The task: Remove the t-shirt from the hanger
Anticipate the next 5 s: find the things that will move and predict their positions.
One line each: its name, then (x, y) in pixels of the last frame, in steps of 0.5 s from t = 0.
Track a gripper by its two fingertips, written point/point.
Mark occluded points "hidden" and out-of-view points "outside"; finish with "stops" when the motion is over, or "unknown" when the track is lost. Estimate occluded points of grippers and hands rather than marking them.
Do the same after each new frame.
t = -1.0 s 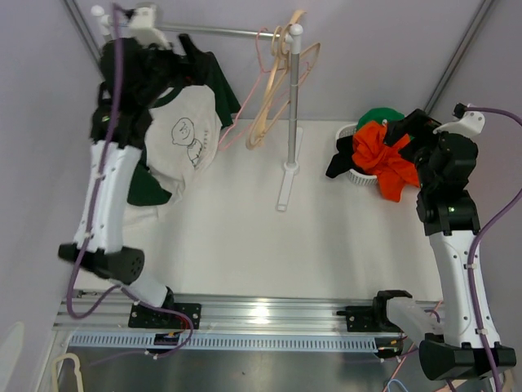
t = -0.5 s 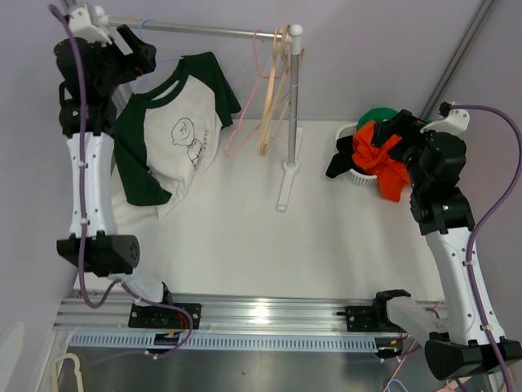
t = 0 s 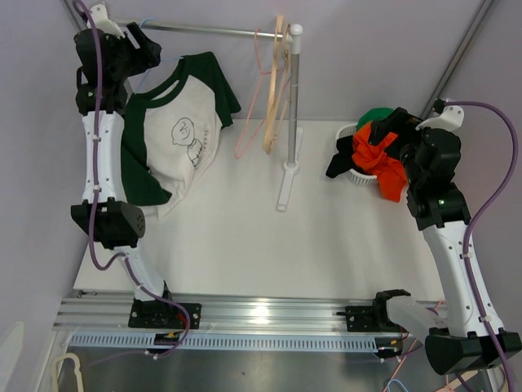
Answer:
green and white t-shirt: (170, 137) (171, 134) (176, 124) (180, 142) (185, 175) (191, 212) (193, 218) (210, 229) (267, 203) (360, 137) (377, 128)
light blue wire hanger: (160, 78) (162, 77) (167, 68) (161, 90) (155, 125) (157, 160) (166, 169) (159, 202) (145, 248) (153, 238) (161, 222)
robot's left gripper: (138, 55)/(159, 48) (164, 56)/(164, 56) (172, 48)/(172, 48) (160, 46)/(160, 46) (147, 107)/(147, 107) (149, 130)/(149, 130) (163, 128)/(163, 128) (141, 175)/(141, 175) (152, 209)/(152, 209) (161, 204)/(161, 204) (171, 188)/(171, 188)
robot's right gripper: (374, 122)/(404, 134) (374, 123)/(404, 134) (373, 126)/(402, 137) (345, 143)/(373, 143) (244, 230)/(256, 201) (175, 284)/(182, 249) (167, 317)/(167, 317) (226, 245)/(226, 245) (318, 166)/(318, 166) outside (406, 60)/(406, 60)

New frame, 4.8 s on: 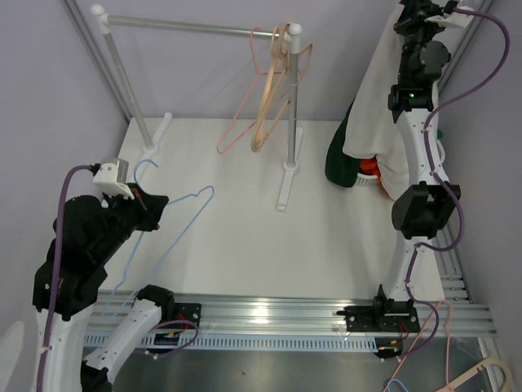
green and white t-shirt: (382, 110) (373, 148) (372, 151) (372, 150) (373, 148) stops
light blue wire hanger: (157, 230) (166, 214) (170, 184) (172, 152) (181, 111) (199, 67) (230, 83) (240, 90) (249, 89) stops
robot's left gripper: (167, 196)/(167, 196) (178, 182)/(178, 182) (185, 156)/(185, 156) (174, 122)/(174, 122) (188, 90)/(188, 90) (208, 34)/(208, 34) (241, 60)/(241, 60) (241, 72)/(261, 77) (186, 48)/(220, 53) (187, 179)/(213, 176) (186, 192)/(211, 192)
robot's right gripper: outside (409, 119)/(409, 119) (407, 163)/(407, 163) (404, 133)/(427, 149) (386, 125)/(416, 142) (360, 147)/(392, 158) (369, 153)/(401, 164) (358, 156)/(392, 163) (352, 142)/(385, 146) (353, 152)/(383, 161) (349, 164)/(379, 174)

